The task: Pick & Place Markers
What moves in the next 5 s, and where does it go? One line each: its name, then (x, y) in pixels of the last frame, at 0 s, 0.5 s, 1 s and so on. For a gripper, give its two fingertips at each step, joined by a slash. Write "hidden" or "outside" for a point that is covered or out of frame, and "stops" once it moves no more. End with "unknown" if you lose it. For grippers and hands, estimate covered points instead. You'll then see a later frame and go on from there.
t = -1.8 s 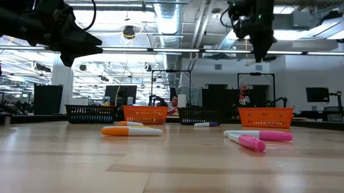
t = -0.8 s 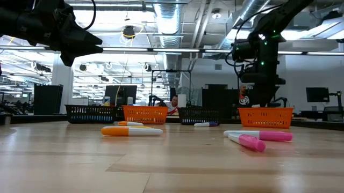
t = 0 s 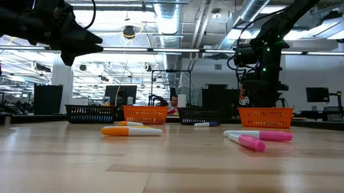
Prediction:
robot's right gripper: (263, 114)/(265, 114) (257, 110)/(260, 110) (233, 72)/(234, 73) (236, 37)/(236, 40) (238, 25)/(236, 30) (260, 65)/(256, 71) (259, 89)/(255, 97) (266, 109)/(260, 114) (265, 129)/(260, 131) (257, 147)/(254, 145) (256, 145)/(255, 144)

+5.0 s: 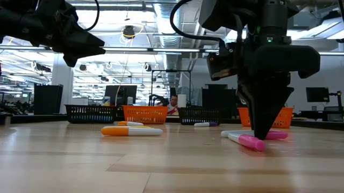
white marker with pink cap: (255, 135) (247, 111) (236, 55) (246, 38) (259, 73) (260, 97) (262, 108) (262, 108) hidden hidden hidden
robot's left gripper: (106, 51)/(105, 44) (106, 51)/(105, 44) (106, 51)/(105, 44) (106, 51)/(105, 44) (106, 51)/(105, 44) (106, 50)/(105, 44) (106, 50)/(105, 44) (106, 50)/(105, 44) (106, 50)/(105, 43) (106, 50)/(105, 43) (108, 39)/(107, 31)
robot's right gripper: (256, 145)/(255, 144) (247, 121)/(247, 121) (239, 48)/(239, 50) (251, 42)/(251, 44) (260, 73)/(261, 73) (263, 99)/(263, 99) (264, 111)/(265, 110) (264, 111)/(265, 110) (265, 110)/(267, 109) (250, 82)/(251, 82) (253, 50)/(254, 51)

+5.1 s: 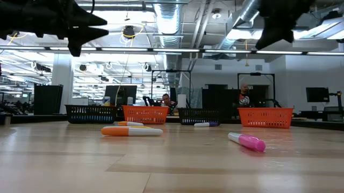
robot's left gripper: (109, 33)/(107, 24) (126, 23)/(125, 14) (171, 26)/(172, 18) (177, 55)/(180, 50) (162, 75)/(169, 67) (160, 73)/(167, 65) (137, 90)/(145, 85) (132, 113)/(141, 108) (131, 121)/(140, 117) (124, 123)/(134, 120) (120, 131)/(129, 128)
robot's right gripper: (257, 49)/(257, 49) (260, 49)/(260, 49) (261, 45)/(261, 45) (264, 42)/(264, 42) stops

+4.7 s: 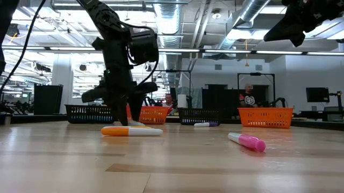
white marker with orange cap: (133, 124) (119, 124) (106, 125) (100, 125) (100, 125) (99, 125) (99, 125) (99, 125) (102, 125) stops
robot's left gripper: (122, 131)/(132, 128) (111, 131)/(122, 129) (90, 132)/(103, 132) (84, 131)/(97, 132) (88, 131)/(101, 131) (95, 129)/(106, 130) (95, 129)/(106, 130) (101, 123)/(113, 123) (97, 126)/(109, 126) (94, 130)/(106, 129) (97, 130)/(101, 130)

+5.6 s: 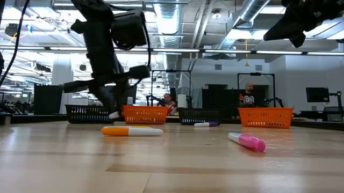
white marker with orange cap: (117, 115) (132, 120) (146, 124) (149, 125) (149, 125) (149, 125) (148, 125) (146, 125) (151, 114) (158, 90) (171, 47)
robot's left gripper: (113, 118)/(118, 117) (154, 95)/(156, 94) (146, 103)/(151, 100) (155, 103)/(171, 91) (145, 115)/(160, 107) (137, 136)/(154, 132) (134, 137)/(141, 136) (134, 136)/(137, 136) (136, 121)/(139, 120) (159, 93)/(162, 91) (171, 51)/(174, 48)
robot's right gripper: (263, 39)/(263, 39) (254, 37)/(254, 38) (247, 44)/(247, 44) (247, 45)/(247, 45) (247, 45)/(247, 45) (245, 47)/(245, 47) (245, 47)/(245, 47) (245, 46)/(245, 47) (246, 46)/(246, 46) (231, 54)/(232, 55) (196, 42)/(197, 55)

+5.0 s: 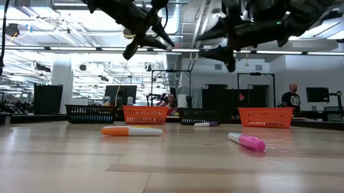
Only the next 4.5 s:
white marker with orange cap: (171, 47) (174, 43) (177, 40) (178, 39) (178, 39) (178, 39) (178, 42) (185, 47) (221, 64) (267, 96)
robot's left gripper: (171, 51)/(174, 48) (176, 43)/(179, 39) (177, 41)/(179, 37) (177, 41)/(180, 37) (178, 41)/(180, 37) (177, 41)/(180, 37) (177, 42)/(179, 38) (178, 41)/(180, 36) (175, 46)/(178, 40) (169, 57)/(173, 52)
robot's right gripper: (196, 42)/(197, 55) (187, 34)/(188, 50) (182, 30)/(184, 46) (179, 33)/(181, 49) (170, 33)/(172, 49) (171, 36)/(172, 51) (172, 40)/(172, 41) (173, 42)/(173, 43) (215, 64)/(215, 64) (256, 98)/(256, 98)

